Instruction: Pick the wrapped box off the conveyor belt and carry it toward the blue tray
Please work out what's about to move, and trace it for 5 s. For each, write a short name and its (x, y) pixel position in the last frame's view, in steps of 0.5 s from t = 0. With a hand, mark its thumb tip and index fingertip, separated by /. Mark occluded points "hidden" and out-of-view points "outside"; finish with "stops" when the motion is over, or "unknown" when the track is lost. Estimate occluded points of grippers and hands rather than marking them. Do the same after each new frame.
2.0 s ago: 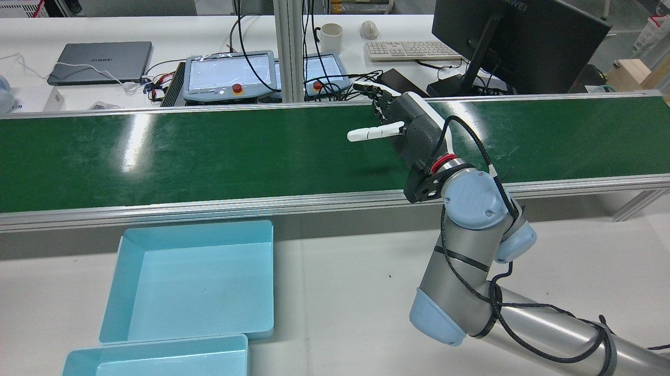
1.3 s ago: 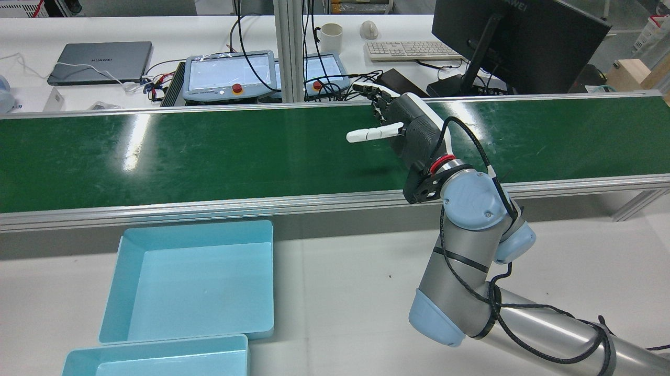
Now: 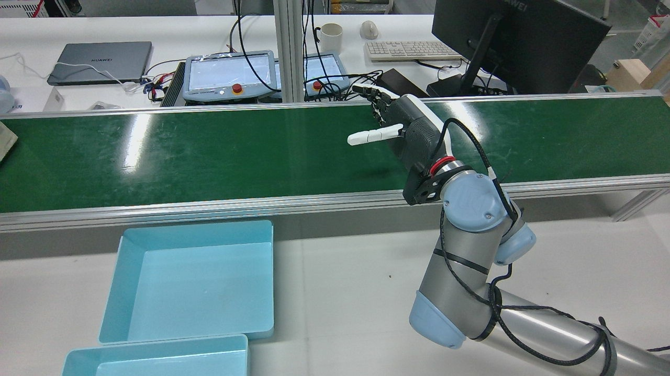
plastic-wrapped beige box: (5, 140) (17, 134) (29, 125) (47, 120) (66, 118) (96, 117) (130, 115) (154, 114) (178, 113) (210, 112) (244, 110)
robot hand: (349, 140)/(353, 89) (351, 137)/(354, 86) (353, 142)/(357, 92) (352, 144)/(354, 95) (350, 147)/(353, 96) (347, 151)/(349, 101) (346, 146)/(348, 97) (350, 131)/(352, 82) (354, 116)/(357, 68) (348, 118)/(349, 67) (343, 120)/(340, 68)

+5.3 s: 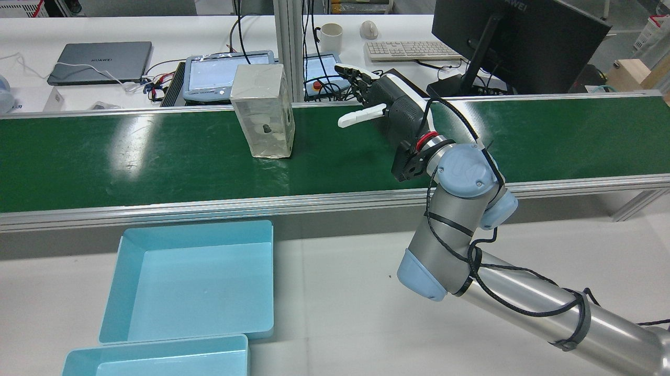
plastic-wrapped beige box: (264, 110) (288, 109) (310, 108) (323, 101) (323, 88) (320, 74) (264, 91) (190, 136) (152, 188) (128, 221) (152, 262)
robot hand: (339, 122)/(335, 68) (332, 124)/(333, 72) (330, 128)/(332, 74) (327, 118)/(331, 70) (321, 93)/(327, 60) (313, 70)/(319, 49) (252, 84)/(261, 63) (176, 129)/(187, 103) (141, 198)/(143, 157) (118, 242)/(115, 192) (85, 252)/(86, 194)

